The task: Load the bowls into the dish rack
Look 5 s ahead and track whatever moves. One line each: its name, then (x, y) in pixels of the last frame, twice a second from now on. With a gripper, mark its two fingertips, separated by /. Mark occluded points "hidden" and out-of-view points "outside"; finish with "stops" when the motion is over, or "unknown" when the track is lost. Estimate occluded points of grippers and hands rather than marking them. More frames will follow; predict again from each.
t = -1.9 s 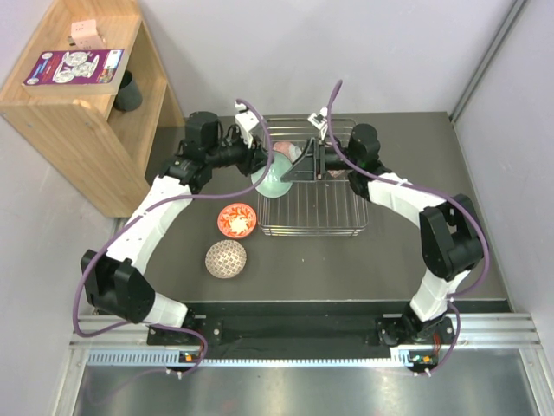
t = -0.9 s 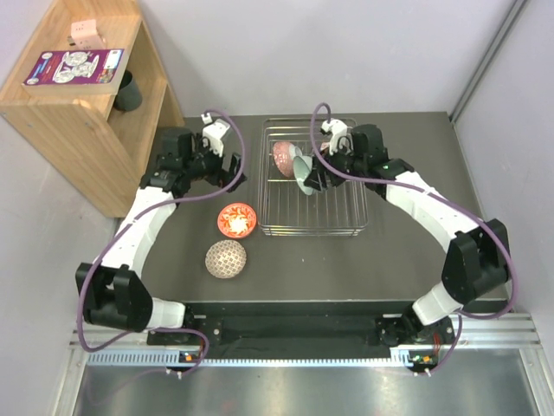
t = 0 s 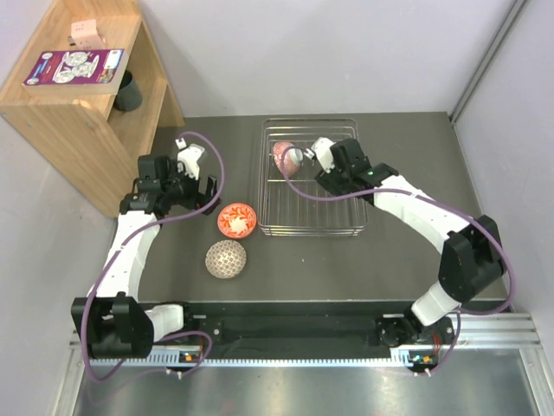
orange floral bowl: (237, 220) (237, 220) (237, 220) (237, 220) (237, 220) (237, 220) (236, 221) (233, 209) (243, 179) (262, 179) (271, 184)
robot's left gripper: (196, 189)/(221, 200) (197, 191)/(221, 203) (197, 193)/(221, 204) (198, 193)/(221, 204) (199, 194)/(222, 205) (204, 203)/(225, 212) (223, 218)/(223, 218) (224, 210)/(224, 210) (230, 160)/(230, 160) (260, 167)/(260, 167) (262, 170)/(262, 170)
robot's right gripper: (338, 189)/(352, 172) (338, 199)/(349, 181) (338, 199)/(346, 181) (334, 211)/(343, 185) (332, 212)/(342, 184) (329, 192)/(343, 164) (328, 188)/(345, 162) (325, 188)/(344, 164) (299, 184)/(316, 167) (289, 177)/(294, 174) (289, 184)/(289, 185)

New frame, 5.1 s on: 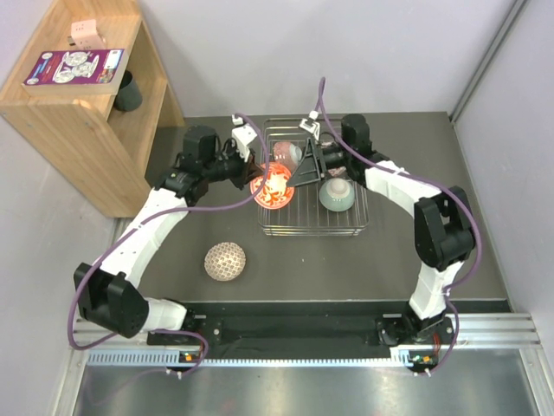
orange floral bowl: (272, 185) (274, 185) (274, 185) (273, 186) (273, 188) (277, 192) (291, 184) (299, 188) (303, 191) hidden hidden
robot's left gripper: (264, 170)/(264, 170) (267, 170)/(267, 170) (266, 170)/(266, 170) (266, 170)/(266, 170) (265, 173)/(266, 174) (260, 161)/(278, 181) (230, 157)/(253, 172) (212, 181)/(235, 194) (201, 196)/(226, 208) (196, 200)/(222, 212) (194, 201)/(220, 212)
robot's right gripper: (286, 184)/(284, 187) (287, 177)/(281, 185) (286, 181)/(281, 185) (282, 182)/(279, 185) (281, 185)/(280, 188) (281, 190)/(286, 192) (294, 178)/(307, 175) (299, 183)/(315, 171) (299, 199)/(311, 180) (298, 198)/(307, 179) (291, 198)/(300, 179)

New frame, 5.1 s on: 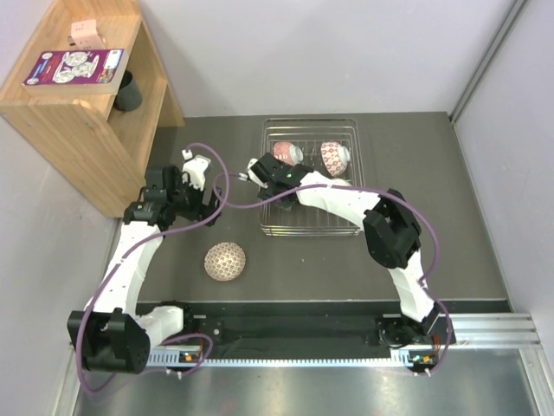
orange floral bowl: hidden (294, 196) (293, 197) (292, 198) (290, 206) (289, 208) (289, 208) (289, 208) (288, 210) (281, 219) (281, 219)
brown lattice-patterned bowl: (225, 262) (225, 262) (225, 262) (225, 262) (225, 262) (225, 262) (225, 262) (225, 261) (223, 259) (222, 253) (218, 231)
robot's left gripper: (194, 201)/(220, 212) (193, 201)/(219, 212) (193, 202)/(219, 212) (193, 201)/(218, 212) (194, 208)/(219, 219) (197, 223)/(216, 239) (200, 231)/(218, 246) (205, 239)/(219, 252) (217, 252)/(217, 252) (214, 246)/(214, 246) (208, 223)/(208, 223)
robot's right gripper: (290, 198)/(299, 179) (284, 207)/(296, 181) (278, 213)/(289, 186) (275, 215)/(287, 192) (274, 221)/(285, 201) (277, 227)/(284, 208) (278, 227)/(286, 208) (277, 219)/(287, 200) (275, 222)/(284, 203) (270, 236)/(275, 215) (274, 226)/(281, 203)

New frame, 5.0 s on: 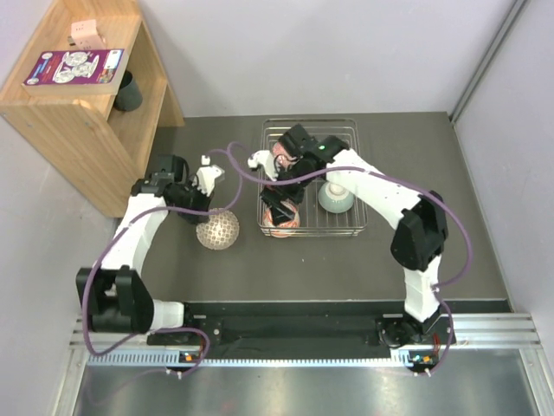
brown lattice-patterned bowl: (217, 229) (226, 206) (256, 190) (268, 189) (271, 188) (273, 187) (274, 186) (274, 190) (276, 194) (289, 182) (313, 169)
robot's left gripper: (207, 220)/(207, 220) (213, 192)/(213, 192) (254, 177)/(254, 177) (261, 174)/(261, 174) (263, 171)/(263, 171) (266, 172)/(266, 172) (266, 171)/(266, 171) (264, 172)/(264, 172) (262, 161)/(274, 176) (242, 152)/(263, 171) (214, 162)/(237, 178)
robot's right gripper: (275, 223)/(282, 200) (285, 196)/(293, 178) (282, 198)/(282, 185) (287, 190)/(285, 184) (291, 182)/(290, 176) (287, 184)/(286, 178) (286, 185)/(284, 181) (284, 185)/(283, 183) (283, 189)/(284, 187) (294, 177)/(301, 176) (312, 165)/(326, 158)

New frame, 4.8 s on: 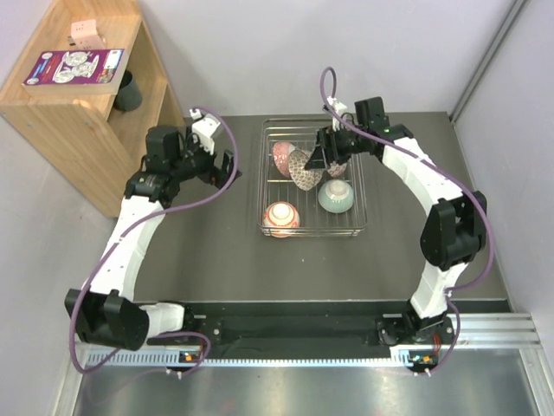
brown lattice-patterned bowl: (305, 169) (326, 171) (320, 177) (309, 182) hidden (301, 185) hidden hidden (301, 194) stops
robot's left gripper: (218, 155)/(241, 172) (206, 176)/(231, 190) (198, 189)/(224, 202) (192, 189)/(219, 202) (192, 191)/(218, 203) (192, 192)/(218, 205) (191, 193)/(218, 206) (192, 195)/(218, 208) (193, 197)/(219, 210) stops
robot's right gripper: (306, 167)/(318, 162) (319, 173)/(333, 161) (309, 186)/(321, 169) (301, 190)/(309, 171) (299, 194)/(304, 174) (298, 198)/(304, 176) (301, 208)/(308, 180) (306, 218)/(310, 189) (326, 187)/(342, 162) (318, 200)/(331, 180) (322, 202)/(334, 184)

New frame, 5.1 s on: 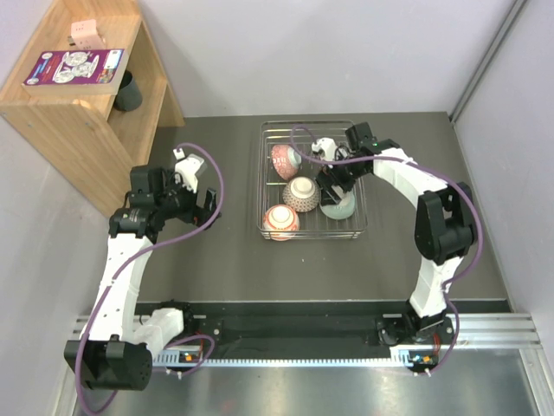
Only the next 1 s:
pale green bowl: (338, 203) (340, 230) (340, 231)
robot's right gripper: (322, 204)/(334, 186) (331, 229)/(341, 211) (332, 195)/(348, 175)

